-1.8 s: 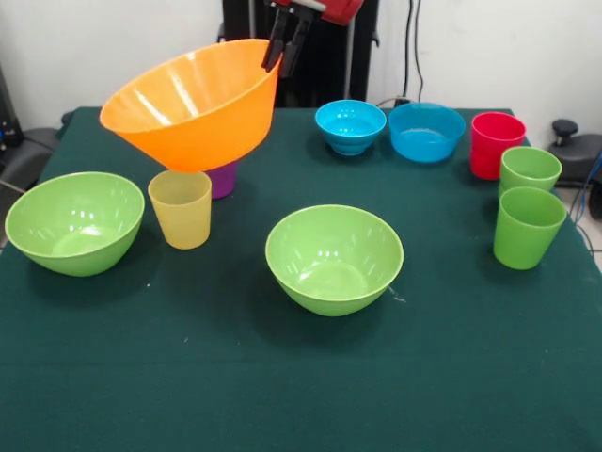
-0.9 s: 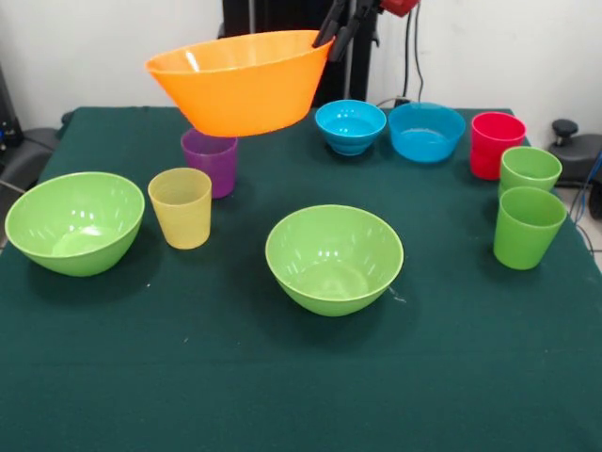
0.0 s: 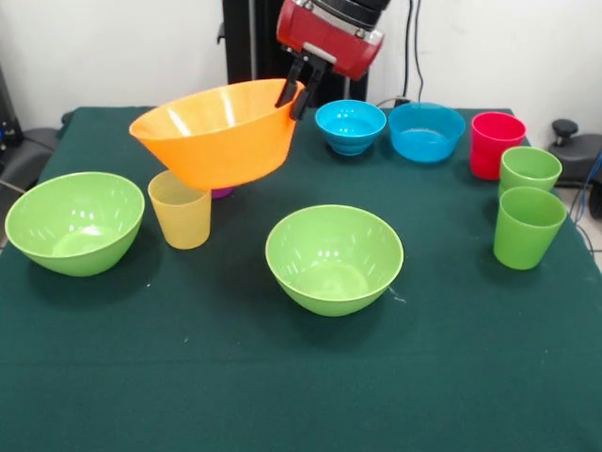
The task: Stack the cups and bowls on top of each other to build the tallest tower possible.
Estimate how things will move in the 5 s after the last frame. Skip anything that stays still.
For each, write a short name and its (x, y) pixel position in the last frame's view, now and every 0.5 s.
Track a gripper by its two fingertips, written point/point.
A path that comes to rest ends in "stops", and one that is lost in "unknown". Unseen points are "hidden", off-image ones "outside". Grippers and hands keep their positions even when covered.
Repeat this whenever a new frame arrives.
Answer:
large orange bowl: (219, 134) (240, 145) (253, 146) (267, 146) (288, 153) (289, 183) (281, 192) (282, 187) (293, 189) (299, 193) (306, 194)
gripper: (287, 114)/(287, 114) (311, 127)/(311, 127) (329, 128)/(329, 128) (342, 124)/(342, 124) (368, 130)/(368, 130) (372, 165)/(372, 165) (361, 180)/(361, 180) (360, 178)/(360, 178) (375, 181)/(375, 181) (382, 184)/(382, 184) (383, 185)/(383, 185)

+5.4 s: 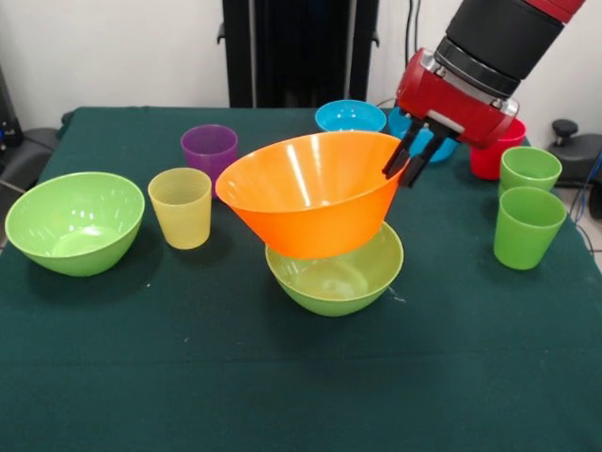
large orange bowl: (313, 194) (332, 214) (341, 228) stops
gripper: (396, 184)/(396, 184) (422, 185)/(412, 180) (442, 188)/(406, 169) (455, 161)/(417, 141) (445, 122)/(406, 102) (436, 116)/(398, 100) (433, 114)/(396, 103) (366, 92)/(332, 81) (241, 89)/(211, 77) (174, 102)/(147, 91) (175, 122)/(147, 114)

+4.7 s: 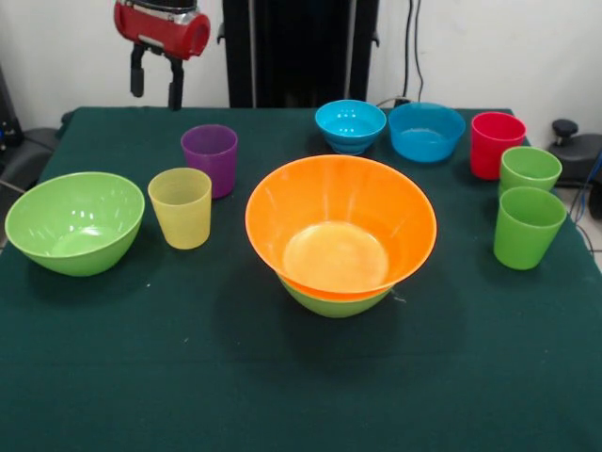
gripper: (170, 109)/(143, 98) (180, 131)/(151, 125) (201, 139)/(168, 140) (223, 146)/(191, 151) (216, 159)/(184, 164) (200, 169)/(167, 173) (182, 176)/(147, 179) (169, 191)/(135, 194) (171, 215)/(136, 218) (173, 224)/(139, 227) (159, 221)/(125, 223)

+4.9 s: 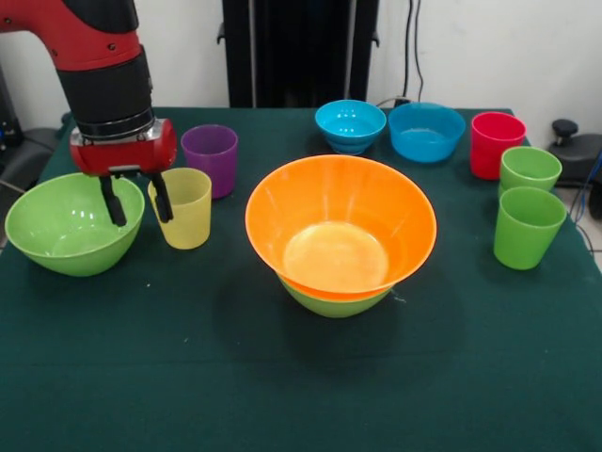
green bowl: (75, 223) (75, 223) (75, 223) (76, 223) (76, 220) (72, 219) (64, 221) (56, 226) stops
gripper: (164, 222)/(130, 224) (129, 210)/(94, 211) (120, 207)/(85, 207) (128, 215)/(93, 215) (151, 229)/(117, 230) (145, 236)/(145, 236) (136, 235)/(136, 235) (119, 227)/(105, 227) (120, 223)/(84, 224) (122, 223)/(86, 224) (131, 224)/(96, 225)

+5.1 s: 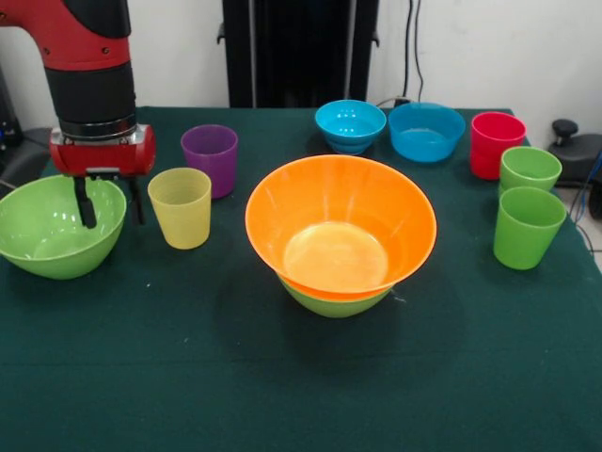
green bowl: (56, 226) (56, 229) (52, 236) (53, 228) (78, 224) (108, 230) (117, 234) stops
yellow cup: (181, 208) (181, 208) (181, 208) (181, 208) (182, 208) (227, 193) (256, 182) stops
gripper: (135, 226)/(99, 226) (131, 234)/(117, 234) (122, 236)/(122, 236) (111, 214)/(111, 214) (101, 180)/(101, 180) (91, 141)/(91, 141) (88, 121)/(57, 117) (117, 144)/(79, 141) (152, 162)/(116, 161) (180, 173)/(145, 173) (205, 186)/(171, 187)

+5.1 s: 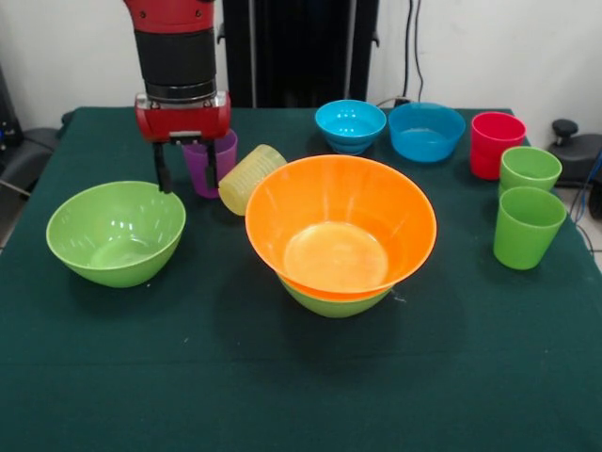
green bowl: (117, 234) (117, 234) (117, 234) (117, 234) (125, 226) (128, 223) (105, 229) (81, 216) (82, 207) (81, 178) (72, 156)
gripper: (208, 188)/(174, 190) (213, 204)/(181, 206) (211, 209)/(178, 211) (210, 212)/(177, 214) (217, 228)/(185, 230) (204, 236)/(187, 237) (169, 226)/(168, 226) (140, 207)/(140, 207) (145, 201)/(145, 201) (147, 173)/(147, 173) (133, 135)/(133, 135)

